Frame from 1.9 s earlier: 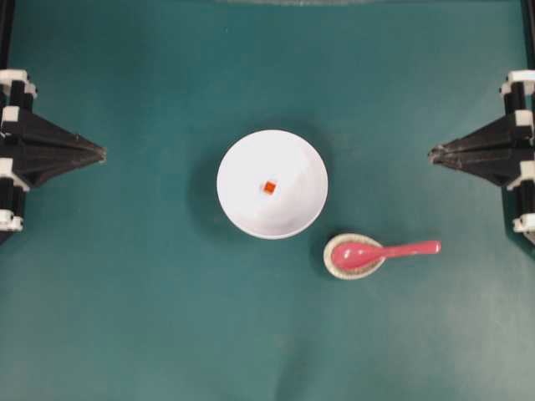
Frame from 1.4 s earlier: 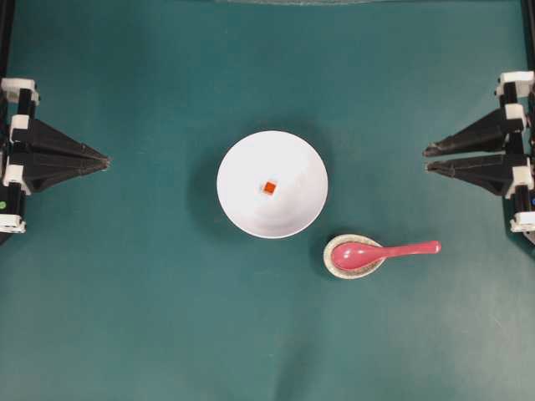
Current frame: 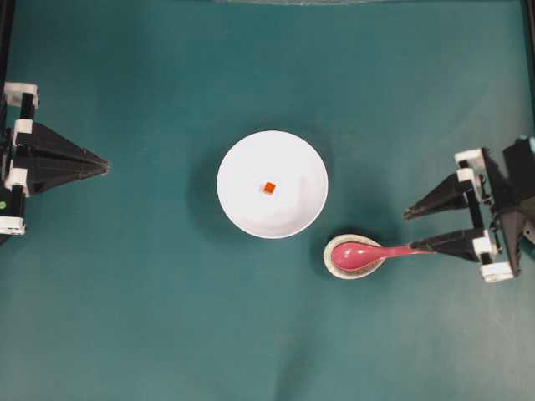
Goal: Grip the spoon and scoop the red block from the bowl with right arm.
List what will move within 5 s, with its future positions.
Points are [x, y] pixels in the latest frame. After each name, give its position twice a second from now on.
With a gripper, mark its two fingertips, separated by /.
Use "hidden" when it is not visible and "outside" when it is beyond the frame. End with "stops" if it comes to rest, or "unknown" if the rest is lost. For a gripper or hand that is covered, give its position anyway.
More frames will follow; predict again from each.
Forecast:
robot's right gripper: [415, 256]/[406, 207] [405, 273]/[399, 227] [408, 271]/[403, 226] [411, 269]/[405, 225] [411, 269]/[404, 224] [411, 266]/[404, 227] [411, 263]/[405, 230] stops

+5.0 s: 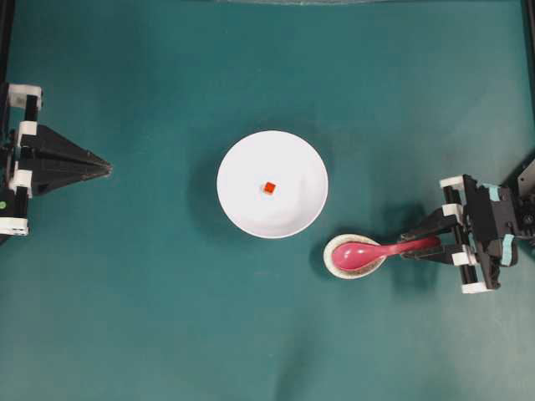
pink-red spoon: [381, 251] [372, 254] [350, 226] [331, 190] [327, 164] [319, 169] [305, 176] [289, 180] [279, 183] [273, 181] [273, 180]
small red block: [269, 188] [269, 188] [269, 188] [269, 188] [269, 188] [269, 188] [263, 190] [253, 193] [241, 195] [235, 190] [237, 185]
robot's right gripper: [408, 262]/[403, 230] [400, 263]/[395, 234] [374, 258]/[369, 226] [359, 197]/[360, 165] [352, 167]/[354, 135] [329, 175]/[331, 145] [321, 179]/[324, 151] [298, 185]/[300, 157] [286, 189]/[288, 160] [279, 188]/[282, 158] [281, 186]/[284, 157]

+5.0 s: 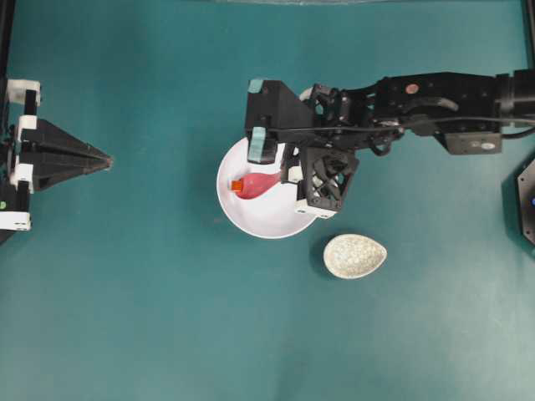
pink-red spoon: [273, 180] [283, 177] [293, 175] [303, 178] [301, 181] [286, 180] [268, 177] [272, 179] [280, 175] [299, 174] [310, 176]
small red block: [237, 185] hidden hidden [261, 189] [260, 189] [249, 185] [232, 182] [255, 186] [273, 189] hidden hidden
robot's right gripper: [281, 187]/[284, 157] [289, 182]/[293, 152] [307, 182]/[310, 152] [316, 187]/[322, 158] [310, 188]/[316, 161] [291, 184]/[298, 157] [271, 187]/[279, 160] [280, 184]/[287, 157] [287, 180]/[296, 154] [308, 179]/[316, 151] [325, 185]/[332, 157]

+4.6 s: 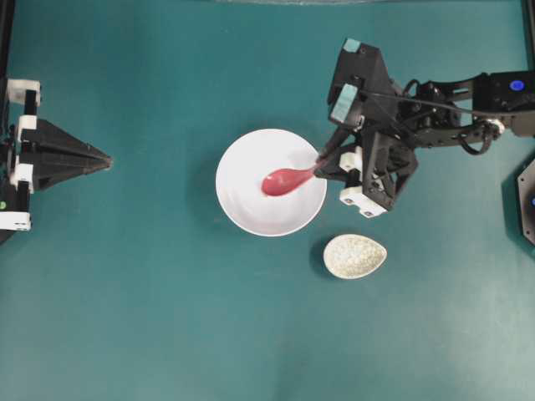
pink-red spoon: [304, 174] [311, 176] [317, 179] [313, 186] [293, 179] [274, 172] [267, 169] [269, 165] [267, 162] [264, 163] [262, 165]
small red block: hidden hidden [267, 189] [267, 189] [254, 182] [241, 175] [236, 174] [230, 171] [227, 169] stops
robot's right gripper: [315, 180]/[323, 152] [326, 185]/[333, 158] [326, 186]/[333, 158] [317, 191]/[324, 164] [284, 183]/[293, 156] [274, 173]/[283, 147] [270, 171]/[280, 145] [272, 167]/[282, 141] [267, 164]/[277, 138] [268, 166]/[278, 140] [267, 171]/[277, 145]

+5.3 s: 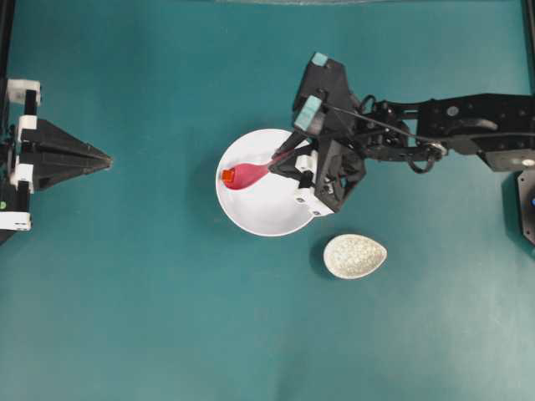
pink-red spoon: [263, 169] [266, 162] [261, 153] [260, 143] [275, 143] [291, 144] [302, 145] stops
small red block: [227, 175] [226, 166] [220, 155] [221, 144] [234, 144] [252, 145] [264, 146] stops
robot's right gripper: [270, 174]/[280, 148] [282, 167]/[291, 141] [276, 163]/[284, 136] [277, 143]/[285, 115] [299, 153]/[305, 124] [332, 152]/[336, 124] [332, 155]/[336, 126] stops

